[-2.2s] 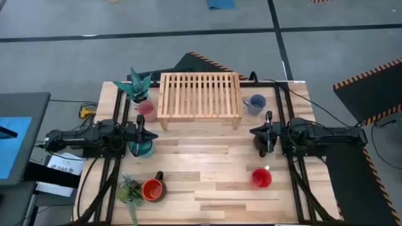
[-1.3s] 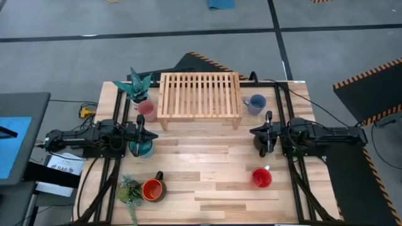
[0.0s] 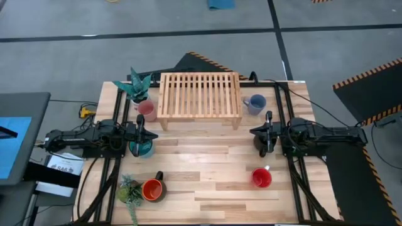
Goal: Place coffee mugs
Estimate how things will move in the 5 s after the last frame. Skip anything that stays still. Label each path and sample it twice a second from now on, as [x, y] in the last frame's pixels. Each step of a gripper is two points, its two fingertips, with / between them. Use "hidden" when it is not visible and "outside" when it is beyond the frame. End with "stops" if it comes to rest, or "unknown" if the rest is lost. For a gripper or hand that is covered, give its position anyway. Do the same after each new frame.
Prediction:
robot's left gripper: [158, 137]/[158, 137] [158, 137]/[158, 137] [158, 137]/[158, 137] [158, 137]/[158, 137] [158, 137]/[158, 137] [158, 133]/[158, 133] [153, 121]/[153, 124] [159, 120]/[159, 129] [155, 139]/[158, 144] [147, 139]/[153, 144] [149, 143]/[156, 148]

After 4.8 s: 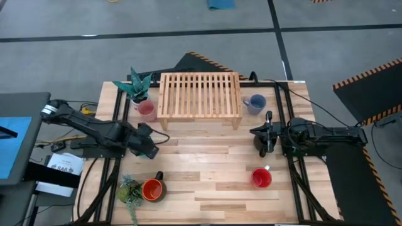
teal mug: [142, 146] [142, 146] hidden hidden [166, 150] [168, 122] [171, 95] hidden hidden hidden hidden
robot's left gripper: [149, 142]/[155, 147] [149, 145]/[155, 151] [150, 151]/[151, 151] [158, 159]/[158, 160] [169, 163]/[169, 163] [182, 112]/[182, 112] [176, 93]/[176, 93] [176, 78]/[176, 79] stops

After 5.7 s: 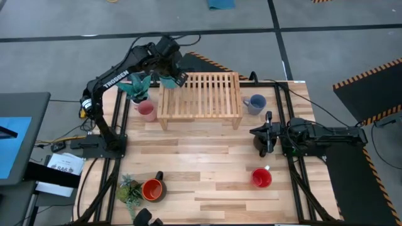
robot's left gripper: [177, 71]/[181, 74] [177, 73]/[181, 77] [167, 99]/[170, 106] [154, 132]/[156, 139] [147, 122]/[148, 128] [144, 118]/[145, 124] [148, 113]/[147, 119] [146, 112]/[145, 118] [146, 112]/[145, 118] [146, 116]/[146, 116] [142, 116]/[142, 116]

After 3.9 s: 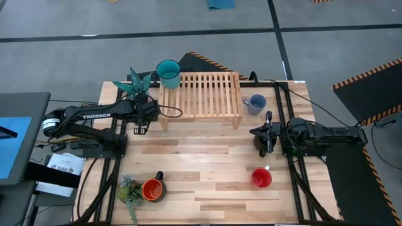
pink mug: hidden hidden hidden [146, 106] hidden hidden hidden hidden [169, 95] stops
robot's left gripper: [146, 112]/[145, 118] [146, 116]/[146, 116] [145, 117]/[145, 117] [152, 106]/[152, 106] [168, 104]/[168, 104] [170, 104]/[170, 104] [170, 101]/[170, 105] [171, 94]/[171, 100] [174, 87]/[176, 93] [168, 110]/[169, 116] [163, 115]/[165, 121]
robot's right gripper: [249, 132]/[249, 130] [249, 132]/[249, 130] [249, 132]/[249, 130] [249, 132]/[249, 130] [249, 132]/[249, 130] [249, 132]/[249, 130] [249, 132]/[249, 130] [249, 132]/[249, 130] [249, 132]/[249, 130] [249, 132]/[249, 130] [256, 122]/[255, 121]

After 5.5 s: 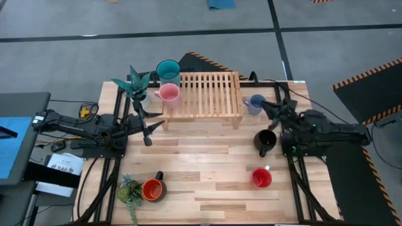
lavender blue mug: [256, 105] [256, 105] [256, 105] [256, 105] [256, 105] hidden hidden hidden [247, 80] [217, 80] [196, 79]
robot's right gripper: [260, 102]/[261, 100] [259, 112]/[266, 109] [254, 113]/[260, 108] [253, 116]/[257, 109] [253, 115]/[257, 107] [254, 111]/[257, 104] [257, 110]/[258, 107] [264, 105]/[265, 104] [242, 85]/[243, 84] [205, 89]/[206, 87] [197, 84]/[198, 83]

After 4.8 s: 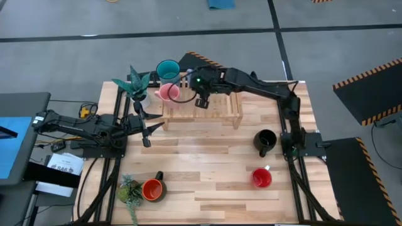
lavender blue mug: [197, 80] [196, 77] [193, 77] [192, 76] [191, 75] stops
robot's left gripper: [163, 115]/[164, 121] [163, 116]/[164, 122] [163, 117]/[164, 123] [163, 117]/[164, 123] [163, 117]/[164, 123] [163, 117]/[164, 123] [163, 117]/[165, 123] [164, 119]/[165, 125] [164, 122]/[165, 128] [158, 124]/[159, 130] [158, 124]/[158, 130]
robot's right gripper: [199, 86]/[199, 85] [197, 85]/[198, 84] [195, 86]/[195, 85] [192, 85]/[193, 83] [191, 86]/[193, 82] [190, 86]/[192, 79] [188, 80]/[191, 73] [201, 83]/[204, 75] [218, 99]/[220, 91] [233, 108]/[235, 100] [257, 121]/[263, 117]

